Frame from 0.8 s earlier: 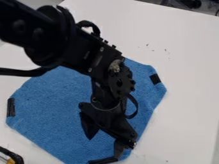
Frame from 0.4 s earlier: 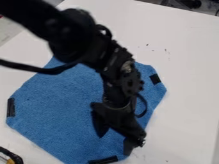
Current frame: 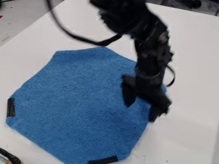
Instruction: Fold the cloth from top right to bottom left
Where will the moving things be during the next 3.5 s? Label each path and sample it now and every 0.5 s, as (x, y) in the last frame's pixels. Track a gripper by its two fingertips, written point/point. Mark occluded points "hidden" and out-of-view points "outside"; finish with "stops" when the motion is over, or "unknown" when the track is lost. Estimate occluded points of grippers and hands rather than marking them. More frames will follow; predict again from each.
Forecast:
blue cloth: (86, 104) (86, 104) (86, 104) (86, 104) (85, 105) (84, 105) (79, 109) (74, 113)
black robot gripper: (128, 106)/(151, 122) (150, 85)/(174, 94) (153, 83)/(177, 92) (152, 82)/(172, 91) (144, 77)/(159, 82) (137, 71)/(146, 73) (92, 88)/(106, 89) (38, 110)/(58, 111)

